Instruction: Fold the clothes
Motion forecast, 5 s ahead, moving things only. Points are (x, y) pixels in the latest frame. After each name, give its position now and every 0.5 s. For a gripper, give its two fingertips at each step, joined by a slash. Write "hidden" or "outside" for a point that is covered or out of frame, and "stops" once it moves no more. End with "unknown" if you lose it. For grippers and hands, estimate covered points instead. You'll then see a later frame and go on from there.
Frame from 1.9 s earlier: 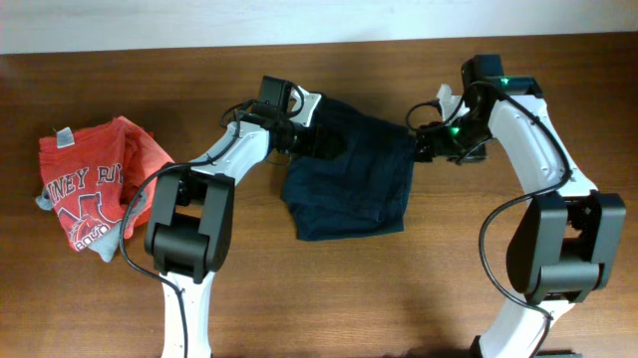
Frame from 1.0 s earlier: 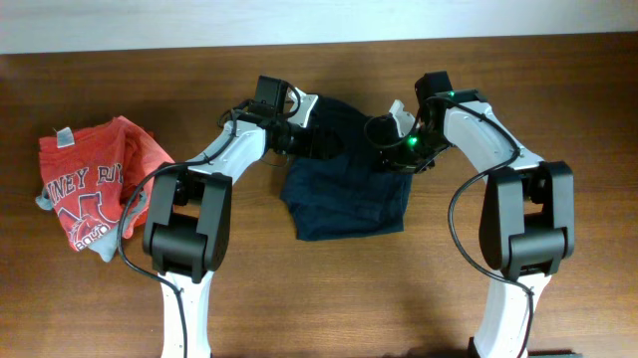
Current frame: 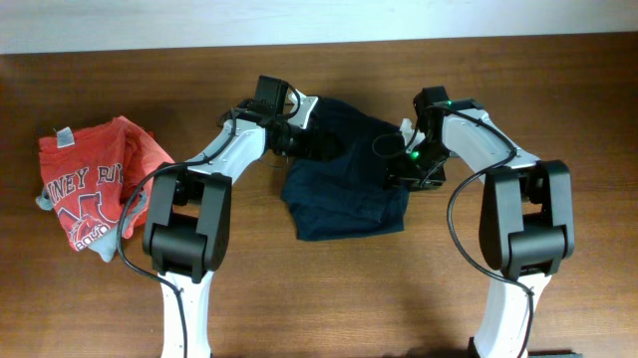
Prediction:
folded navy blue garment: (350, 171) (349, 176) (274, 162) (159, 147) (117, 157) (109, 166) (115, 170) (116, 173) (114, 175) (110, 177) (108, 177)
robot's left gripper: (316, 148)/(347, 151) (327, 158)/(327, 158) (255, 133)/(257, 133) (137, 117)/(139, 116) (75, 133)/(78, 132) (43, 156)/(69, 145) (35, 162)/(77, 144) (92, 191)/(92, 191) (96, 214)/(115, 194) (105, 160)/(145, 141) (162, 138)/(213, 136)
robot's right gripper: (386, 188)/(410, 189) (388, 189)/(411, 191) (430, 151)/(458, 154) (438, 156)/(467, 157) (438, 157)/(467, 157) (439, 157)/(467, 158) (439, 157)/(467, 158) (440, 159)/(469, 159) (440, 160)/(469, 160) (435, 142)/(468, 142) (427, 124)/(472, 122)

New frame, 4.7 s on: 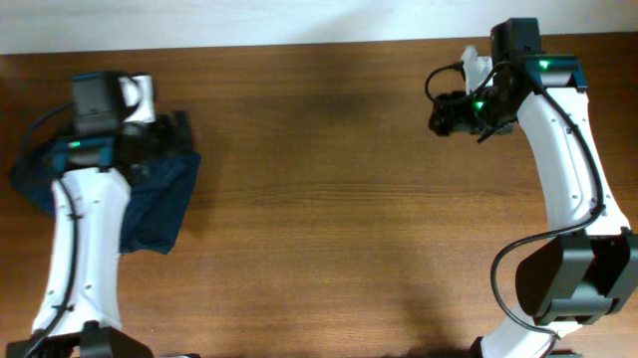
robot's left gripper: (142, 136)/(193, 129) (163, 152)/(215, 150) (152, 166)/(207, 163) (151, 190)/(206, 184) (152, 191)/(206, 184) (152, 192)/(206, 185) (152, 192)/(207, 185) (152, 192)/(207, 185) (152, 192)/(207, 185) (152, 192)/(207, 185) (151, 224)/(206, 217)
robot's right gripper: (429, 124)/(470, 123) (429, 133)/(475, 131) (449, 140)/(504, 135) (451, 216)/(507, 210) (450, 216)/(505, 211) (455, 230)/(513, 223) (441, 226)/(495, 216) (434, 219)/(486, 209) stops

